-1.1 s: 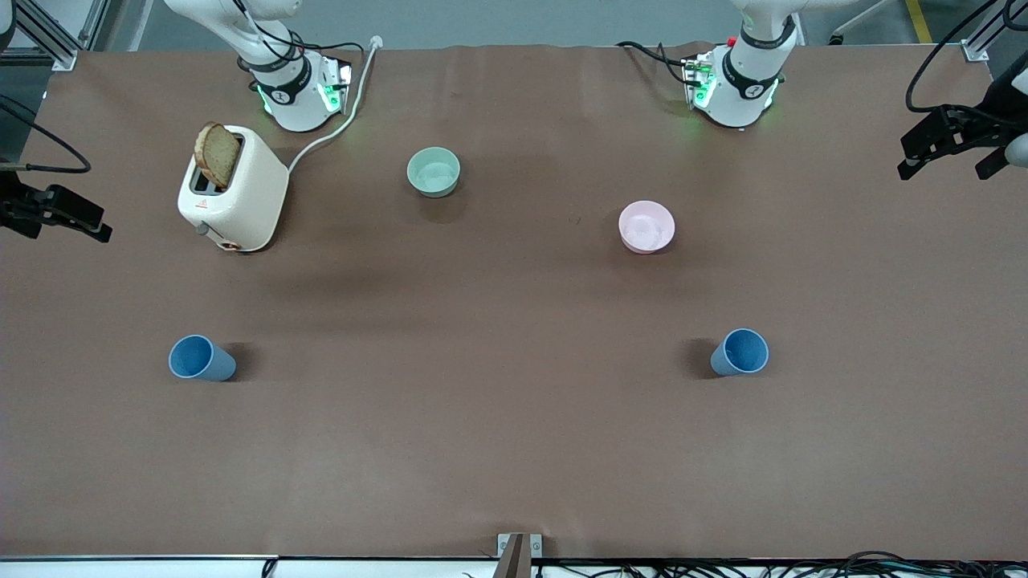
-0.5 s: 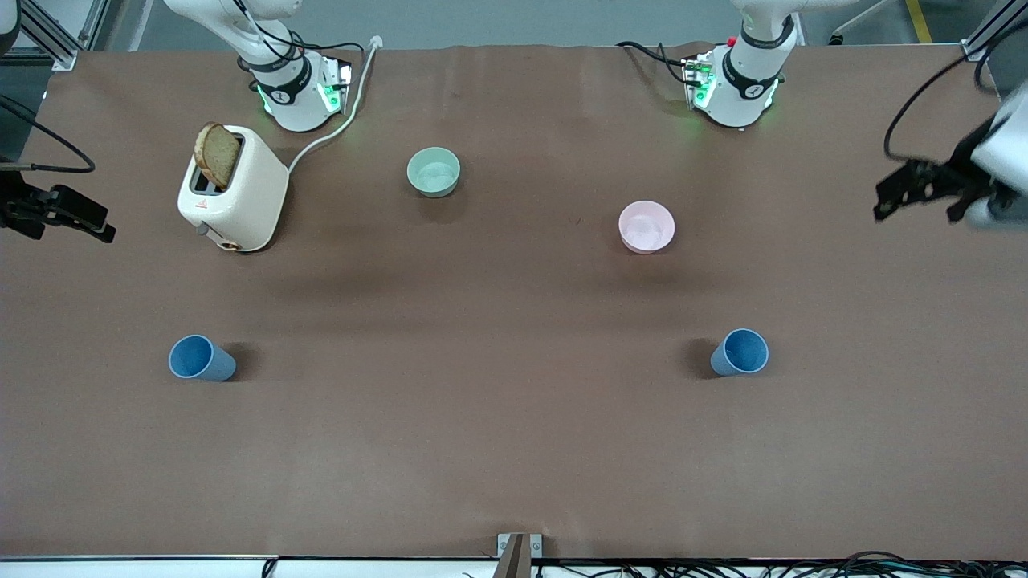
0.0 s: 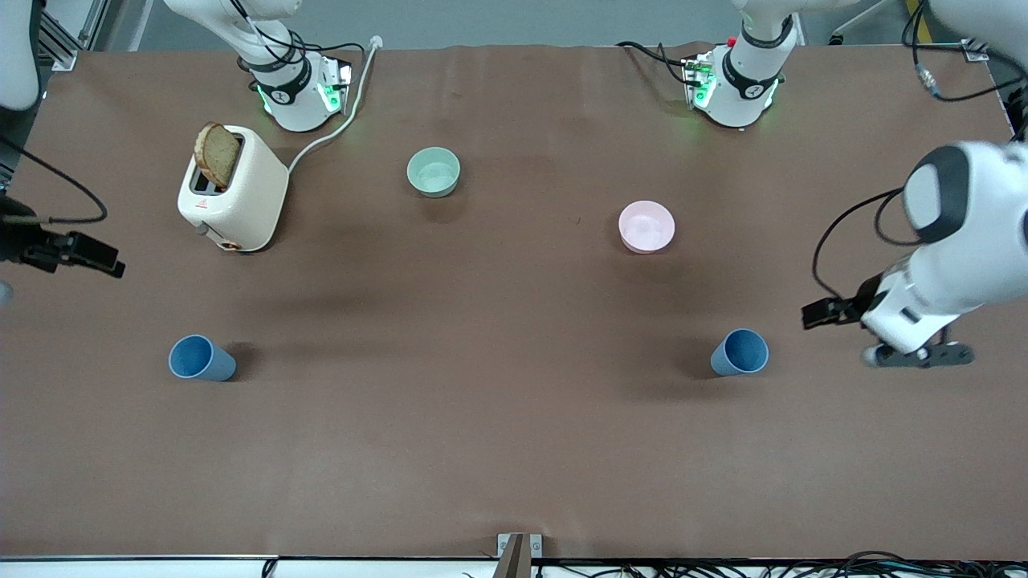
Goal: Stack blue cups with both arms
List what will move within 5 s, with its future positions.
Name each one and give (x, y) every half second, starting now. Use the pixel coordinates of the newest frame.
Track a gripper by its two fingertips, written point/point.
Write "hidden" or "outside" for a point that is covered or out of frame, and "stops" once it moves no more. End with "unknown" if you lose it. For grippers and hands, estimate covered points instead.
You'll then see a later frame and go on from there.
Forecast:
blue cup: (201, 358) (201, 358) (201, 358) (199, 357) (185, 348) (171, 339) (117, 295) (125, 259) (275, 289) (439, 303) (513, 294)
blue cup: (740, 353) (730, 355) (719, 357) (699, 355) (615, 330) (531, 305) stops
robot's left gripper: (811, 322)/(864, 321) (742, 350)/(787, 345) (748, 354)/(770, 350) (711, 355)/(713, 354) (580, 316)/(581, 315) (537, 301)/(546, 296) (627, 340)/(664, 318) (844, 271)/(907, 250) (899, 197)/(973, 189) (895, 177)/(969, 172) (887, 167)/(961, 164)
robot's right gripper: (57, 267)/(119, 272) (75, 327)/(128, 332) (131, 349)/(175, 355) (159, 353)/(183, 357) (171, 354)/(174, 355) (142, 336)/(145, 336) (74, 282)/(78, 282) (80, 248)/(83, 248) (249, 279)/(252, 279) (418, 291)/(420, 292) (507, 277)/(509, 279)

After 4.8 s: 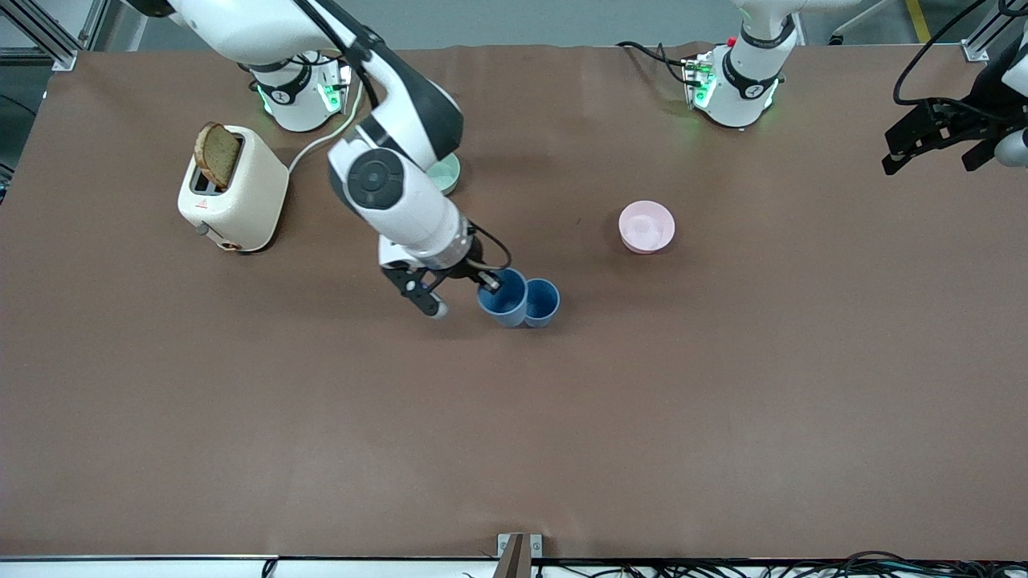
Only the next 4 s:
blue cup: (504, 299) (532, 284) (535, 289) (541, 297) stops
robot's left gripper: (889, 170)/(963, 166) (876, 167)/(949, 165) (868, 171)/(941, 170) (873, 172)/(945, 171) (877, 170)/(950, 168) (879, 167)/(953, 164) (874, 165)/(947, 162) stops
robot's right gripper: (488, 282)/(490, 284) (520, 266)/(522, 268) (517, 273)/(519, 274) (512, 270)/(531, 286) (406, 277)/(450, 299) (187, 273)/(246, 284) (55, 226)/(122, 234) (7, 207)/(75, 215) outside/(52, 190)

